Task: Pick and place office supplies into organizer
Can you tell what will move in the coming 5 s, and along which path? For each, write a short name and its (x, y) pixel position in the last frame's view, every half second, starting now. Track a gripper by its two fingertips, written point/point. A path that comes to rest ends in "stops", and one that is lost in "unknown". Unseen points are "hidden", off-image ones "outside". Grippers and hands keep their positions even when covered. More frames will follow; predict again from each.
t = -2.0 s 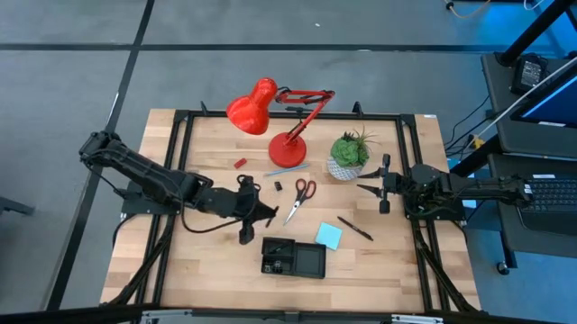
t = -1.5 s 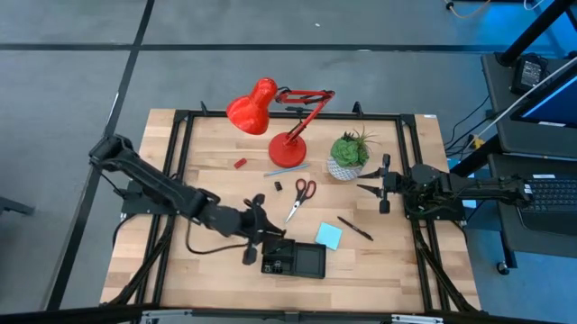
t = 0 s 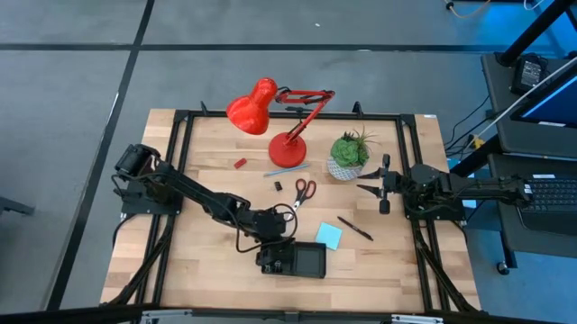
robot's left gripper: (286, 245)/(285, 248) (288, 247)/(287, 252) (285, 242)/(284, 247) (266, 202)/(266, 207) (268, 181)/(267, 191) (273, 178)/(269, 185) (276, 181)/(271, 186) (278, 182)/(274, 187) (277, 185)/(275, 188) (276, 187)/(276, 187) (280, 190)/(280, 190)

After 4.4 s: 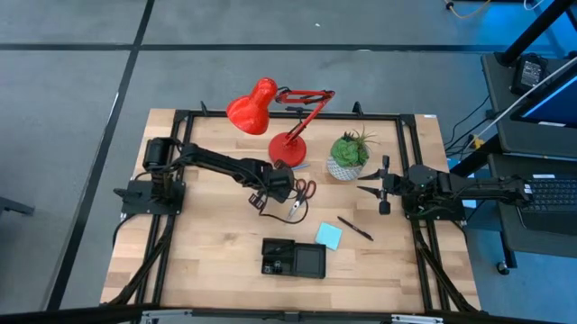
robot's left gripper: (277, 187)/(277, 187) (279, 186)/(279, 186) (284, 230)/(284, 230) (282, 264)/(281, 264) (280, 263)/(280, 264) (280, 262)/(280, 262) (281, 260)/(281, 260) (279, 258)/(279, 258) (280, 257)/(280, 259) (282, 254)/(282, 258) (284, 266)/(284, 270)

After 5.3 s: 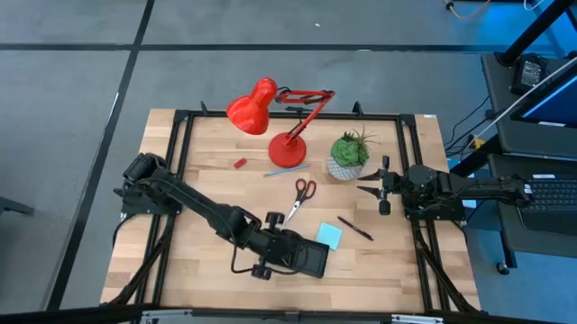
robot's left gripper: (285, 248)/(284, 252) (282, 205)/(281, 209) (276, 181)/(276, 185) (274, 167)/(275, 170) (266, 165)/(268, 172) (265, 168)/(269, 177) (265, 171)/(269, 179) (266, 174)/(268, 178) (267, 177)/(267, 177) (270, 178)/(270, 179) (274, 180)/(275, 181)

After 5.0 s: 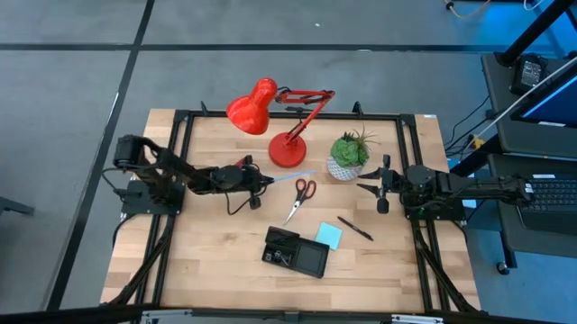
blue pen: (293, 176) (288, 181) (284, 189) (274, 208) (264, 227) (264, 231) (267, 231) (273, 234) (278, 236) (278, 240) (279, 243)
robot's left gripper: (274, 180)/(275, 181) (269, 184)/(269, 185) (263, 190)/(263, 191) (251, 205)/(251, 206) (239, 221)/(239, 222) (238, 223)/(238, 224) (246, 222)/(246, 223) (254, 223)/(253, 223) (258, 222)/(257, 223) (260, 222)/(259, 224) (264, 222)/(262, 224)

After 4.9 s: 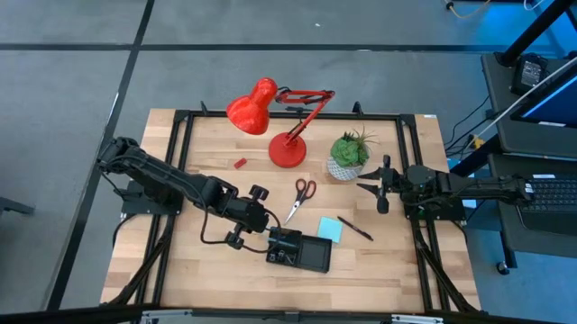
robot's left gripper: (264, 222)/(263, 224) (262, 208)/(261, 211) (256, 186)/(256, 194) (242, 164)/(247, 173) (238, 159)/(243, 166) (238, 153)/(244, 160) (238, 155)/(244, 162) (239, 158)/(245, 164) (240, 161)/(244, 167) stops

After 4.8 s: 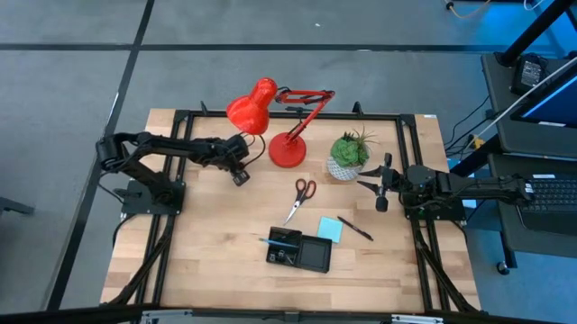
small red stapler: hidden hidden (254, 201) (262, 233) (273, 261) (281, 263) (285, 258) stops
robot's left gripper: (241, 164)/(243, 168) (248, 170)/(249, 173) (259, 196)/(258, 201) (263, 231)/(261, 236) (278, 259)/(276, 264) (286, 261)/(285, 266) (287, 256)/(286, 261) (287, 255)/(287, 260) (288, 256)/(288, 261) (288, 256)/(288, 263) (291, 257)/(290, 266)

